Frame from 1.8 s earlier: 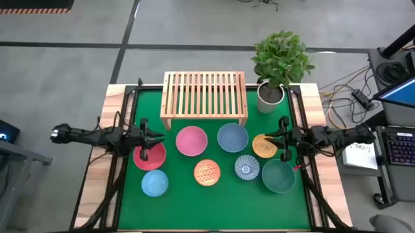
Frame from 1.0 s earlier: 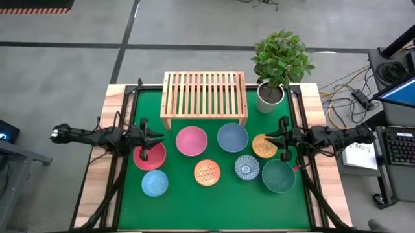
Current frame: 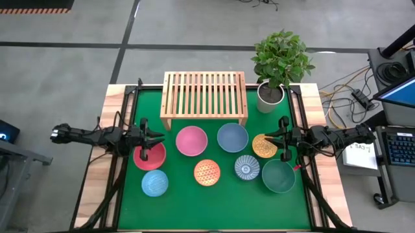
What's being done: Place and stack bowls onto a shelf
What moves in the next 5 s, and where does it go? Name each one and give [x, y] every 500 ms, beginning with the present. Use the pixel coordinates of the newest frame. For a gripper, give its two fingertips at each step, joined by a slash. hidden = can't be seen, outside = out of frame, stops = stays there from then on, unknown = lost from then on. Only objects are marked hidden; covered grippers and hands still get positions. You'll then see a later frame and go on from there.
robot's left gripper: [164, 136]/[164, 139] [164, 136]/[164, 139] [164, 136]/[164, 139] [164, 136]/[164, 139] [159, 130]/[158, 133] [152, 131]/[151, 134] [149, 132]/[147, 135] [147, 119]/[146, 123] [160, 123]/[160, 127] stops
robot's right gripper: [262, 140]/[262, 137] [262, 140]/[262, 137] [262, 140]/[262, 137] [262, 140]/[262, 137] [264, 134]/[264, 132] [259, 130]/[259, 128] [247, 135]/[248, 133] [259, 143]/[261, 141] [259, 149]/[261, 148] [249, 148]/[251, 145] [250, 149]/[255, 145]

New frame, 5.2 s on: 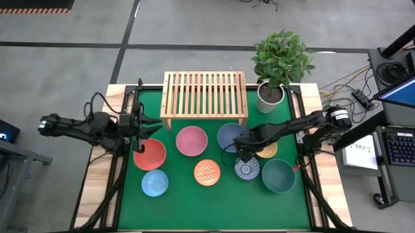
yellow patterned bowl: [265, 146] [264, 143] [261, 136] [259, 129] [241, 118] [223, 106] [213, 98] [213, 95] stops
robot's right gripper: [250, 150]/[254, 147] [251, 149]/[251, 149] [254, 145]/[255, 145] [245, 137]/[245, 137] [219, 128]/[219, 127] [208, 116]/[208, 116] [209, 111]/[209, 111] [210, 106]/[210, 106] [210, 104]/[211, 102] [216, 108]/[217, 106] [215, 119]/[215, 119]

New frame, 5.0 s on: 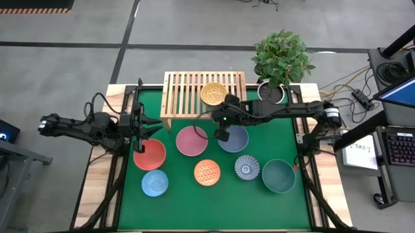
large slate blue bowl: [233, 137] [233, 137] [233, 137] [233, 137] [228, 136] [214, 133] [199, 124] [184, 111] [180, 100] [181, 93] [182, 88]
robot's left gripper: [162, 122]/[162, 126] [164, 123]/[164, 126] [164, 123]/[164, 126] [164, 123]/[164, 126] [164, 122]/[164, 126] [164, 122]/[164, 126] [158, 121]/[158, 125] [146, 129]/[145, 131] stops
robot's right gripper: [215, 119]/[215, 119] [220, 143]/[220, 143] [224, 155]/[225, 148] [225, 152]/[226, 149] [226, 149]/[226, 149] [214, 151]/[214, 151] [198, 144]/[198, 144] [183, 128]/[183, 128] [179, 109]/[179, 109] [180, 102]/[180, 102] [181, 103]/[181, 102]

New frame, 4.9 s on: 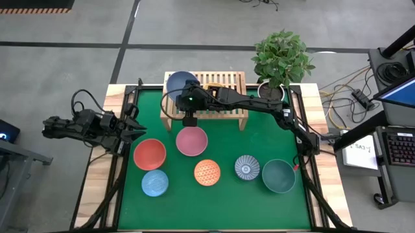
robot's left gripper: [146, 129]/[145, 131] [146, 129]/[145, 131] [147, 130]/[146, 132] [150, 131]/[149, 133] [165, 136]/[164, 138] [187, 146]/[186, 148] [182, 163]/[182, 165] [189, 152]/[188, 161] [189, 153]/[188, 159] [188, 156]/[188, 156] [184, 155]/[184, 155]
robot's right gripper: [180, 103]/[180, 103] [180, 105]/[181, 100] [192, 116]/[192, 111] [201, 153]/[200, 148] [218, 163]/[217, 158] [238, 156]/[238, 153] [246, 152]/[246, 149] stops

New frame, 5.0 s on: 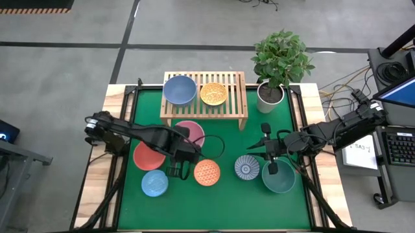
pink bowl: [188, 136] [191, 102] [183, 89] [178, 83] [179, 85] stops
robot's left gripper: [184, 155]/[184, 155] [189, 120]/[189, 120] [181, 95]/[181, 95] [180, 98]/[180, 98] [180, 98]/[180, 100] [179, 103]/[180, 107] [173, 92]/[174, 96] [175, 99]/[176, 103] [181, 102]/[182, 106] [192, 134]/[192, 138] [189, 131]/[189, 135]
robot's right gripper: [247, 153]/[247, 150] [247, 153]/[246, 150] [247, 153]/[247, 150] [247, 154]/[247, 151] [247, 154]/[247, 151] [245, 154]/[245, 151] [242, 156]/[241, 153] [242, 156]/[241, 153] [239, 158]/[238, 155] [236, 161]/[236, 158] [245, 156]/[246, 153]

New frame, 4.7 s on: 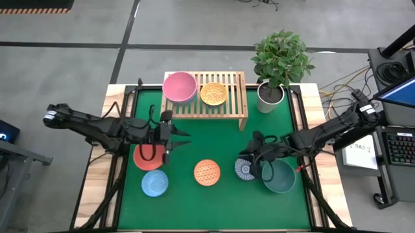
blue and white striped bowl: [246, 168] [246, 168] [246, 169] [243, 164] [231, 138] [220, 112] [211, 91] stops
robot's left gripper: [190, 135]/[190, 140] [189, 131]/[189, 136] [190, 132]/[190, 137] [191, 135]/[191, 139] [189, 134]/[190, 139] [176, 122]/[177, 126] [170, 120]/[171, 125] stops
robot's right gripper: [239, 157]/[239, 155] [244, 159]/[245, 155] [245, 160]/[246, 155] [244, 158]/[244, 158] [226, 151]/[226, 151] [217, 98]/[217, 97] [219, 84]/[219, 84] [222, 84]/[222, 83] [222, 83]/[223, 83] [224, 82]/[224, 81] [221, 81]/[225, 78]

